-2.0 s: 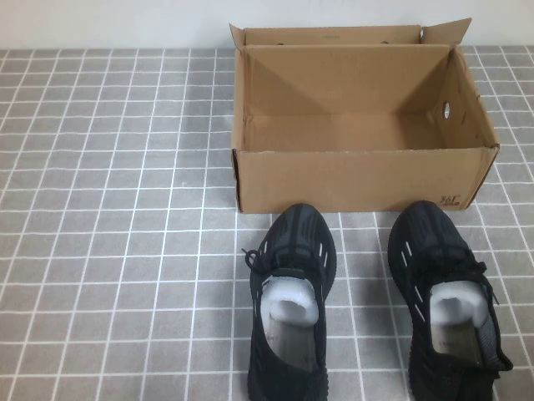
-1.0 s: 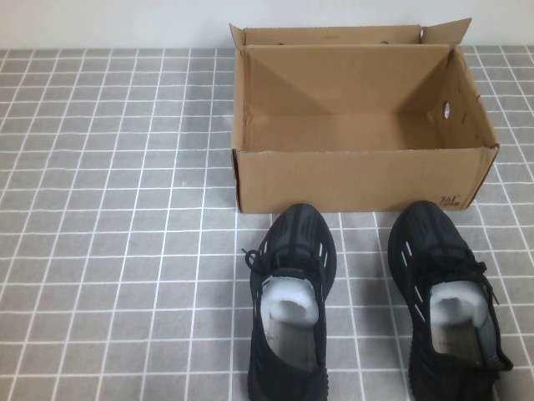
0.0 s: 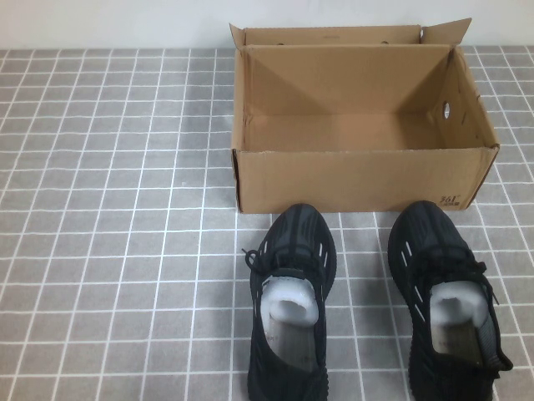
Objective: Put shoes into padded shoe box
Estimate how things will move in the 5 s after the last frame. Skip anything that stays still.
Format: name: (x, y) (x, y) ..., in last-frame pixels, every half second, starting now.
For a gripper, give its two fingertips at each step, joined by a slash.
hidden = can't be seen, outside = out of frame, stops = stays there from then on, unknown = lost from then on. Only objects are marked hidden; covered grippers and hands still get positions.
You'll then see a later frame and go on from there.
black sneaker: (446, 306) (446, 306) (446, 306) (446, 306) (446, 306) (446, 306) (450, 305) (446, 298) (382, 231) (313, 121) (349, 52)
robot's right gripper: outside outside outside outside (473, 318)/(481, 264) (461, 281)/(465, 260) (469, 277)/(473, 262) (476, 252)/(476, 251) (410, 143)/(410, 142) (347, 68)/(348, 68) (366, 7)/(367, 7)

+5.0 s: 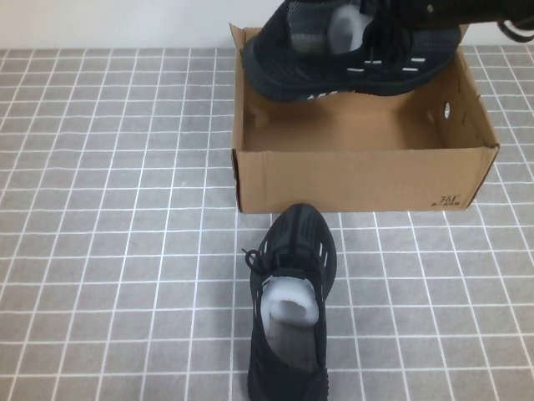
black sneaker: (349, 52) (324, 79) (324, 74) (337, 77) (359, 82) (362, 97) (354, 108) (354, 114) stops
robot's right gripper: (366, 7)/(367, 7) (344, 39)/(345, 39) (344, 34)/(344, 34) (368, 27)/(369, 27) (376, 48)/(377, 48) (367, 49)/(368, 49) (357, 76)/(357, 76) (337, 26)/(365, 31) outside outside outside

